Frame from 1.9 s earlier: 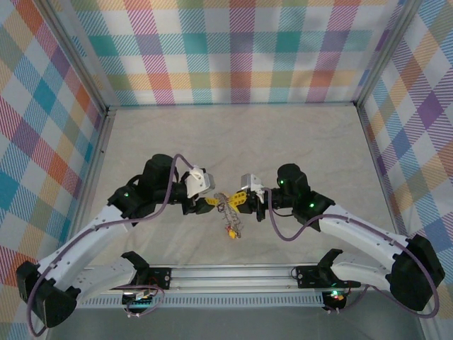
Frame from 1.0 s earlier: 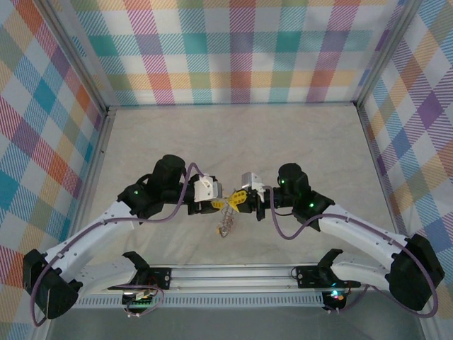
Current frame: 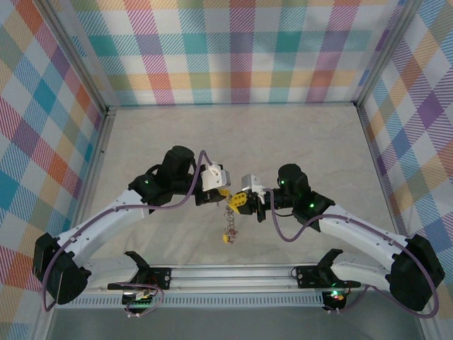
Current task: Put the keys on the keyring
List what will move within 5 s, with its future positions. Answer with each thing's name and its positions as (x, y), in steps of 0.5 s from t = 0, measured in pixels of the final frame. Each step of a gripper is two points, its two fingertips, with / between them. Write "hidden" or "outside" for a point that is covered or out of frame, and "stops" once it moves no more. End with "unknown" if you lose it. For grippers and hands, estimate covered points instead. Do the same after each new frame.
metal keyring holder with rings and tagged keys: (229, 219) (229, 212) (228, 207) (227, 206) (226, 207) (226, 207) (226, 209) stops
robot's left gripper: (228, 182)/(229, 192) (213, 182)/(216, 190) (222, 185)/(223, 190) (222, 190)/(223, 196) (225, 193)/(225, 195) (226, 195)/(226, 195) (226, 196)/(226, 196) (223, 199)/(223, 199) (221, 198)/(221, 198) (222, 199)/(222, 199) (216, 192)/(217, 201)
robot's right gripper: (230, 205)/(230, 204) (231, 197)/(231, 196) (229, 196)/(229, 196) (228, 192)/(229, 192) (227, 195)/(227, 194) (227, 195)/(227, 195) (228, 200)/(228, 194) (230, 199)/(231, 194) (229, 204)/(229, 197) (225, 199)/(225, 199) (224, 199)/(224, 199)

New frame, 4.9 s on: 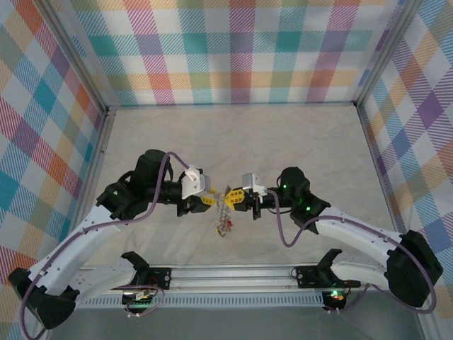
metal keyring holder with rings and tagged keys: (224, 211) (221, 209) (222, 210) (221, 211) (223, 208) (224, 209) (224, 211) (225, 211) (225, 209) (216, 203) (202, 194)
key with red tag: (220, 200) (219, 198) hidden (223, 195) (224, 196) (225, 196) hidden hidden hidden (221, 191) (203, 184)
robot's left gripper: (215, 193)/(216, 201) (219, 193)/(220, 201) (221, 198)/(221, 198) (219, 196)/(219, 196) (219, 195)/(219, 195) (223, 195)/(223, 195) (225, 197)/(225, 201) (225, 200)/(225, 200) (224, 200)/(224, 200) (215, 193)/(215, 194) (189, 177)/(189, 177)
robot's right gripper: (225, 200)/(225, 200) (223, 198)/(223, 198) (222, 198)/(222, 198) (222, 199)/(223, 191) (224, 202)/(224, 194) (224, 197)/(224, 197) (226, 200)/(226, 200) (227, 201)/(227, 201) (228, 205)/(228, 194) (232, 204)/(233, 189) (225, 171)/(236, 166)

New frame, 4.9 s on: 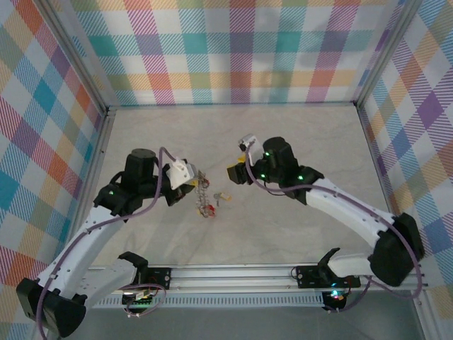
metal keyring holder with rings and tagged keys: (203, 194) (198, 193) (192, 193) (187, 192) (183, 192) (186, 193) (195, 196) (206, 201) (210, 201) (208, 198) (208, 197)
key with red tag: (205, 183) (196, 185) (186, 187) (176, 189) hidden (181, 186) (188, 190) (202, 192) (212, 190) (209, 187) hidden
key with yellow tag: (222, 198) (222, 198) (222, 198) (222, 198) (220, 199) (220, 200) hidden (236, 188) (243, 198) (261, 210) hidden
robot's left gripper: (196, 181)/(196, 181) (178, 180)/(178, 180) (177, 178)/(177, 179) (175, 177)/(176, 178) (176, 178)/(176, 178) (177, 178)/(177, 178) (191, 184)/(191, 184) (203, 190)/(203, 190) (207, 188)/(207, 188) (204, 185)/(204, 185) (201, 182)/(201, 182)
robot's right gripper: (227, 169)/(237, 161) (222, 184)/(230, 185) (215, 188)/(225, 194) (214, 189)/(221, 193) (215, 196)/(220, 198) (218, 194)/(219, 195) (226, 185)/(226, 185) (237, 186)/(237, 186) (245, 199)/(245, 199) (269, 209)/(269, 209) (270, 209)/(270, 209)

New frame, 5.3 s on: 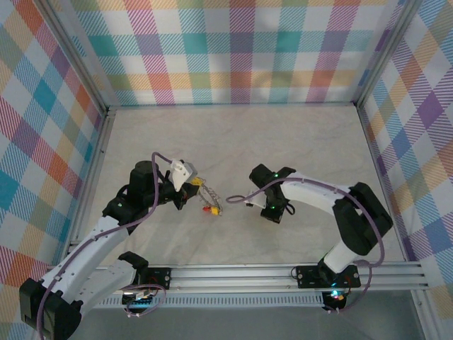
metal keyring holder with rings and tagged keys: (210, 197) (205, 195) (202, 195) (204, 195) (205, 196) (208, 197) (215, 199) (221, 201) stops
key with red tag: hidden hidden (201, 183) hidden hidden hidden (216, 187) (223, 188) hidden hidden hidden
key with yellow tag: hidden (268, 222) (267, 217) (266, 217) (265, 217) (257, 213) (248, 204) (237, 194) (232, 191) (228, 189) (225, 187)
robot's left gripper: (201, 182)/(201, 183) (198, 181)/(199, 181) (197, 181)/(197, 181) (196, 182)/(196, 182) (197, 180)/(197, 180) (204, 183)/(204, 184) (211, 186)/(211, 186) (218, 185)/(218, 185) stops
robot's right gripper: (271, 215)/(271, 215) (269, 220)/(271, 216) (270, 217)/(274, 210) (270, 219)/(274, 215) (271, 221)/(271, 221) (260, 214)/(260, 213) (247, 205)/(247, 204) (235, 198)/(235, 197) (228, 193)/(228, 193) (225, 186)/(225, 186) (225, 186)/(225, 186)

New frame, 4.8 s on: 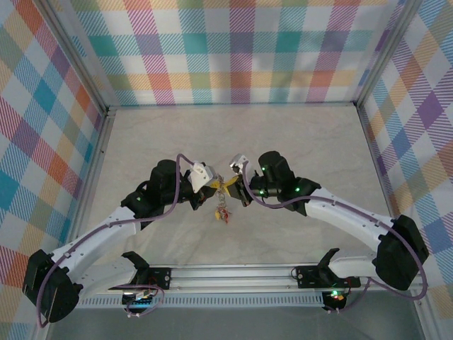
robot's left gripper: (219, 185)/(219, 185) (220, 184)/(220, 184) (219, 182)/(219, 182) (218, 182)/(218, 182) (219, 183)/(219, 183) (224, 187)/(224, 187) (226, 187)/(226, 187) (227, 185)/(227, 185) (227, 185)/(228, 185) (229, 182)/(229, 182) (229, 181)/(229, 181)
robot's right gripper: (225, 186)/(225, 186) (225, 185)/(225, 185) (225, 184)/(225, 184) (226, 186)/(227, 185) (231, 185)/(234, 180) (231, 188)/(232, 179) (231, 194)/(232, 188) (237, 188)/(238, 181) (234, 187)/(234, 187) stops

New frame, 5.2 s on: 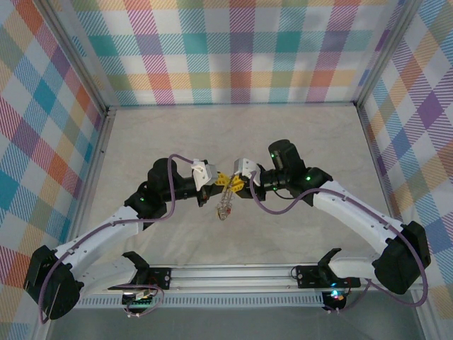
key with red tag: hidden hidden hidden hidden hidden hidden hidden (232, 197) (234, 210) (234, 216) (235, 217)
robot's left gripper: (230, 181)/(230, 181) (230, 181)/(230, 181) (231, 183)/(231, 183) (231, 186)/(231, 186) (231, 186)/(231, 186) (232, 187)/(232, 187) (232, 187)/(232, 187) (226, 186)/(228, 191) (230, 192)/(231, 197) (230, 191)/(231, 195) (229, 186)/(230, 192)

